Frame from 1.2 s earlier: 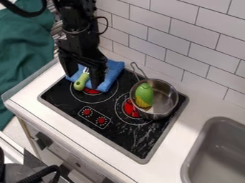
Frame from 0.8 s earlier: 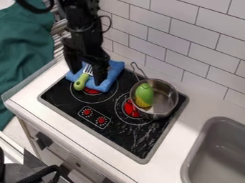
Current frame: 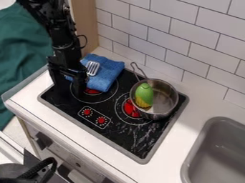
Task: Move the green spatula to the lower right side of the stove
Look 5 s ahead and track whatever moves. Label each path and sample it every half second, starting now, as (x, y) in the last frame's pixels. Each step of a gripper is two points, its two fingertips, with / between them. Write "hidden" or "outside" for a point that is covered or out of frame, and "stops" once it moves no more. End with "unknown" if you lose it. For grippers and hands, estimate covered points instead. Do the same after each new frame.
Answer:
green-handled spatula: (86, 76) (86, 76) (86, 76) (86, 76) (88, 78) (93, 80) (108, 99) (126, 122) (138, 139) (139, 145) (139, 146)
black robot gripper: (59, 89)/(78, 97) (59, 94)/(78, 101) (63, 88)/(82, 95) (67, 88)/(82, 94) (69, 91)/(82, 96) (72, 96)/(85, 101) (85, 116)/(99, 122) (101, 138)/(116, 147) (109, 149)/(128, 161) (103, 139)/(131, 158) (95, 129)/(126, 148)

